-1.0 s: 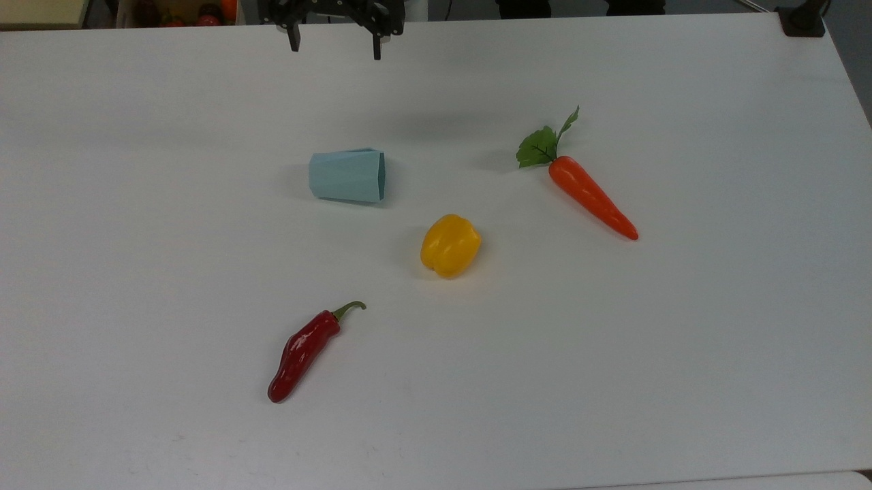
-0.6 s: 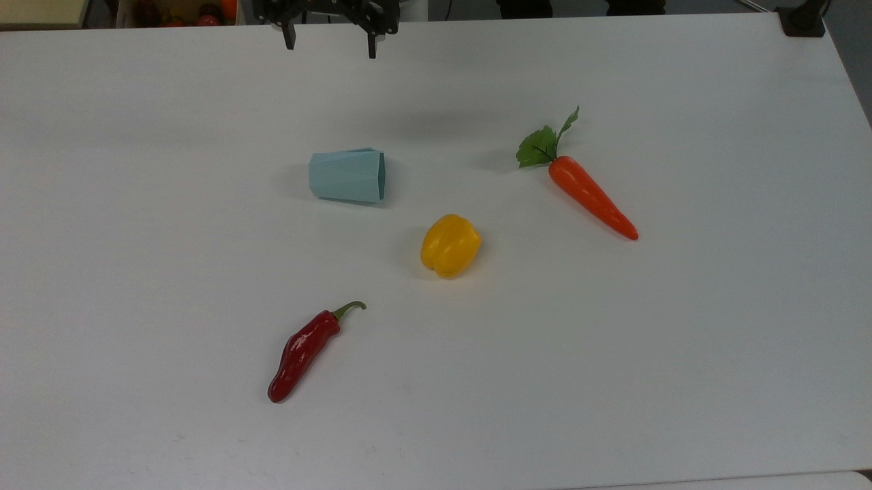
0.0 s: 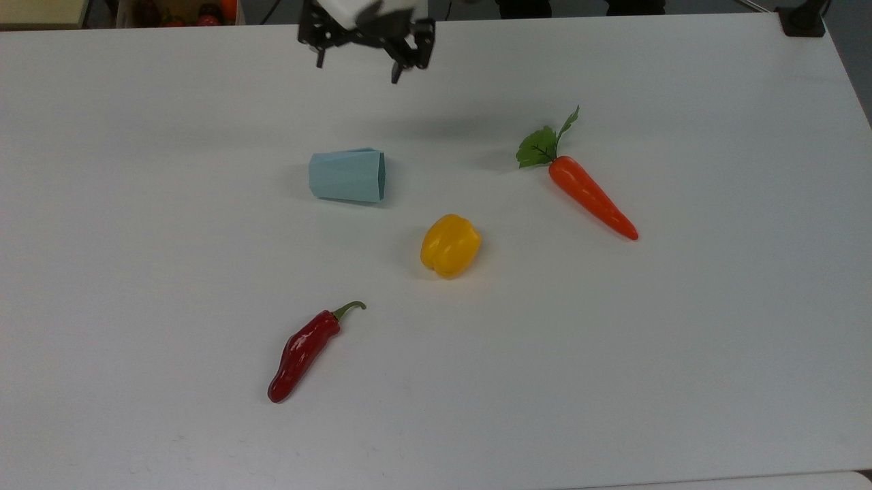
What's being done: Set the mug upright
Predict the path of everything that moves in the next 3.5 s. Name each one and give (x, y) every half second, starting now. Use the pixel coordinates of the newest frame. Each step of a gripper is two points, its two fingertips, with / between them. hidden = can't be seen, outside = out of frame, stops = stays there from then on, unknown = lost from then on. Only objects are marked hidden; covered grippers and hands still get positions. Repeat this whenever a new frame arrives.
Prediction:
light blue faceted mug: (347, 176) (347, 176) (346, 177) (340, 174) (325, 141) (351, 132) (385, 157) (383, 164)
gripper: (324, 62)/(390, 77) (354, 117)/(404, 140) (343, 153)/(379, 181) (333, 148)/(346, 161) (309, 137)/(312, 139) (327, 129)/(331, 131) (372, 164)/(375, 165) (344, 162)/(365, 166)

